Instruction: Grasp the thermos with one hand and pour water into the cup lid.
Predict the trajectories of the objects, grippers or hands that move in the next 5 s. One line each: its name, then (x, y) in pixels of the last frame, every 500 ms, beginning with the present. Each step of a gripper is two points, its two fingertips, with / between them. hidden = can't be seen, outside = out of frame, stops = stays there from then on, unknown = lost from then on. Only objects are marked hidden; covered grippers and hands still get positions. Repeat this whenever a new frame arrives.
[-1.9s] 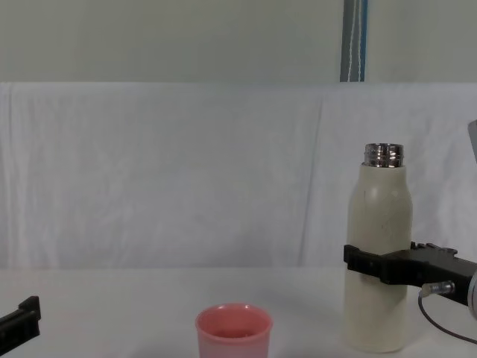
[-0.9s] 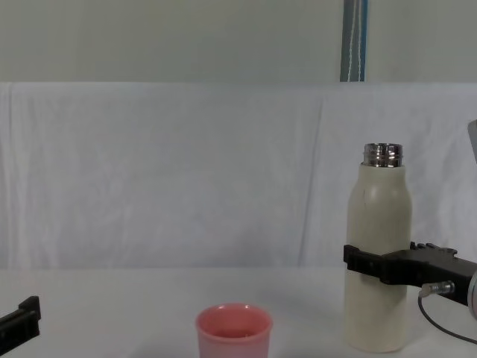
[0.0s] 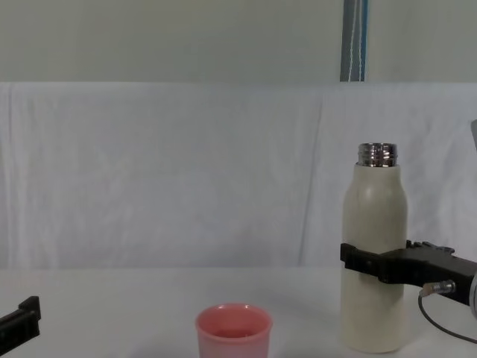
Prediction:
cream thermos bottle: (374, 252) (376, 253) (379, 253) (381, 253) stops
robot's right gripper: (341, 245)/(392, 242) (347, 243)/(398, 240) (353, 242)/(404, 239) (358, 242)/(410, 238) (364, 244)/(416, 240) (368, 245)/(421, 241) (370, 246)/(423, 242) (374, 248)/(427, 243) (379, 248)/(432, 243) (382, 229)/(435, 224) (391, 218)/(448, 211)

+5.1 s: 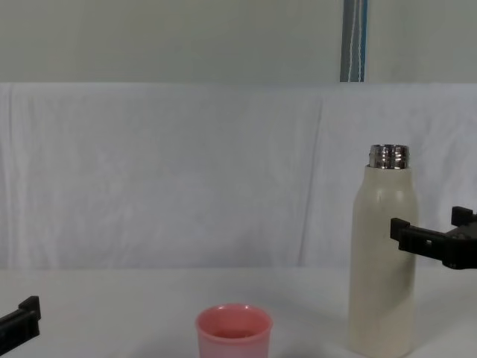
robot's right gripper: (392, 220)/(450, 212) (391, 224)/(452, 217) (386, 242)/(448, 231) (394, 258)/(458, 247) (398, 255)/(462, 246) (385, 256)/(446, 246) (376, 266)/(437, 256) (367, 264)/(427, 254) stops

